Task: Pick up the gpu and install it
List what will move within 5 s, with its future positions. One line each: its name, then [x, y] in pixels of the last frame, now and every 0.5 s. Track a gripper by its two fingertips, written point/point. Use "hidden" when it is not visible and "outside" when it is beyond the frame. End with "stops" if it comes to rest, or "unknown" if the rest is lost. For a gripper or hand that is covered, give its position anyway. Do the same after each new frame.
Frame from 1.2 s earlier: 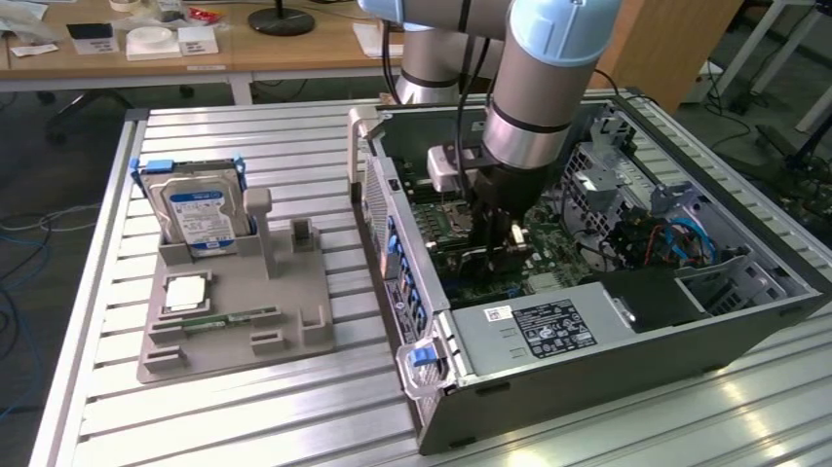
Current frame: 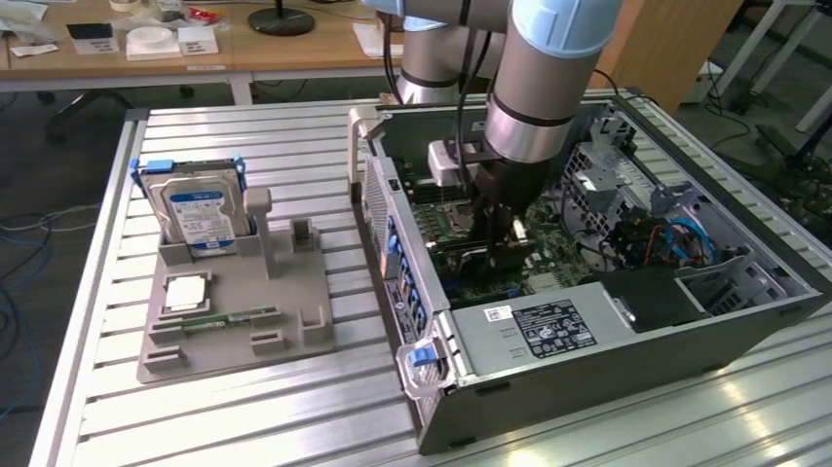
gripper: [477, 242]/[489, 271] [478, 239]/[489, 269] [479, 236]/[490, 266] [479, 233]/[492, 263] [480, 230]/[492, 260] [481, 228]/[493, 258] [481, 228]/[493, 258] [481, 228]/[493, 257] [482, 225]/[494, 255] [483, 221]/[496, 251] [484, 218]/[496, 248]

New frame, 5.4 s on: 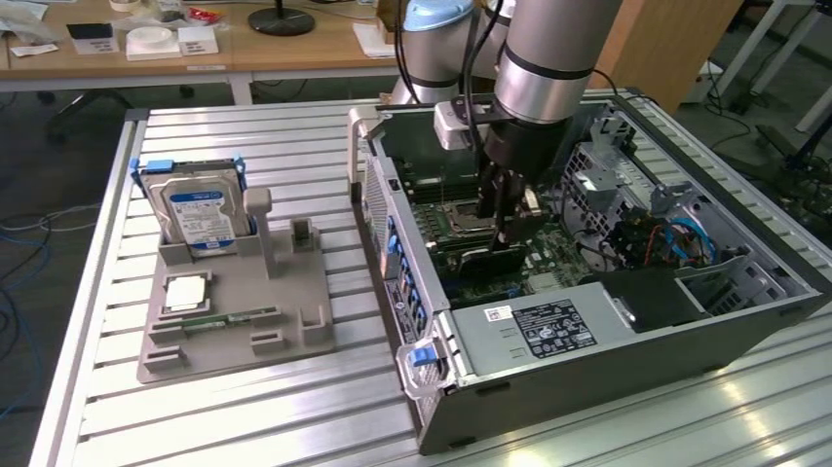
gripper: [484, 218]/[496, 248] [484, 218]/[497, 248] [485, 221]/[495, 246] [487, 228]/[493, 241] [489, 234]/[490, 235] stops

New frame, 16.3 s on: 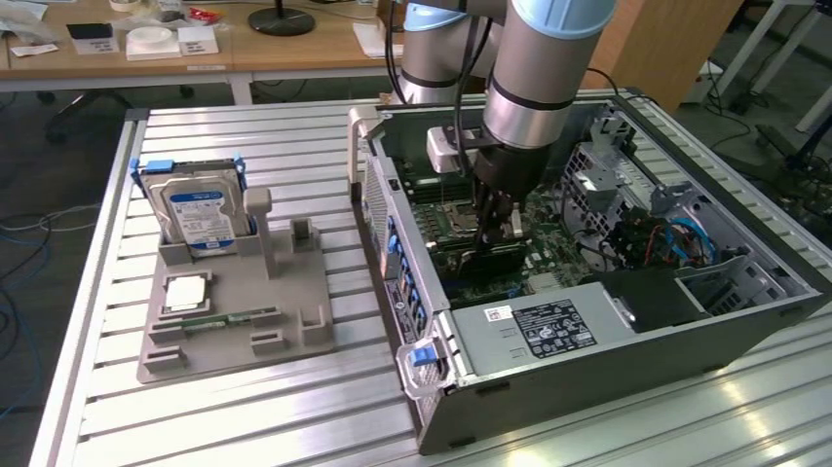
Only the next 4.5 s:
gripper: [482, 248]/[482, 248] [481, 248]/[482, 248] [481, 248]/[481, 248] [480, 248]/[481, 249] [480, 249]/[481, 249] [480, 249]/[481, 249] [481, 247]/[481, 247] [482, 244]/[483, 244] [484, 239]/[484, 240] [487, 232]/[487, 232]

